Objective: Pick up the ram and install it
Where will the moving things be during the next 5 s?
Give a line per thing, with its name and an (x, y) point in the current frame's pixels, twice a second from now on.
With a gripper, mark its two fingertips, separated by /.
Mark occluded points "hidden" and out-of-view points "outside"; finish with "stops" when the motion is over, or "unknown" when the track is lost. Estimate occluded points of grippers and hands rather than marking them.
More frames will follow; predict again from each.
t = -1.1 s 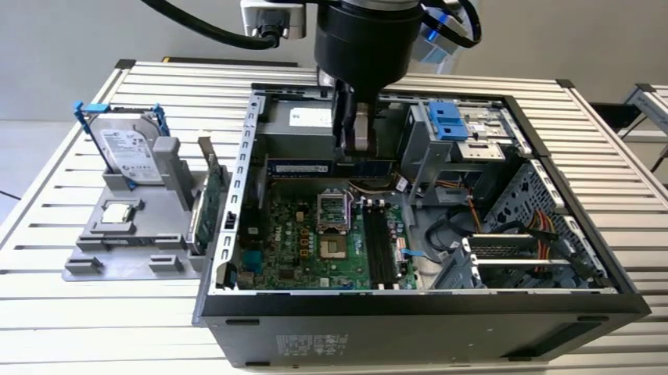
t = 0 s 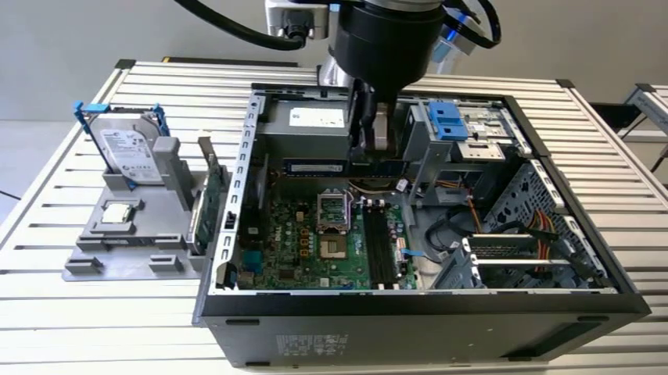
blue RAM stick: (345, 169) (353, 168) (360, 168) (367, 168) (375, 168) (382, 167) (390, 167) (397, 167) (402, 166) (408, 166) (413, 164)
gripper: (356, 170)/(356, 170) (363, 170)/(363, 170) (371, 169)/(371, 169) (378, 169)/(378, 169) (386, 169)/(386, 169) (393, 169)/(393, 169) (400, 168)/(400, 168) (407, 168)/(407, 168) (413, 167)/(413, 167) (418, 167)/(418, 167) (423, 166)/(423, 166)

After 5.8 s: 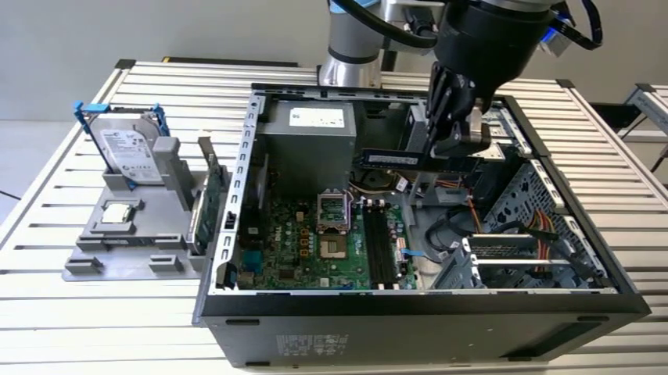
blue RAM stick: (420, 161) (423, 160) (424, 155) (425, 149) (425, 145) (426, 142) stops
gripper: (429, 163)/(429, 163) (432, 162)/(432, 162) (433, 156)/(433, 156) (431, 150)/(431, 150) (431, 145)/(431, 145) stops

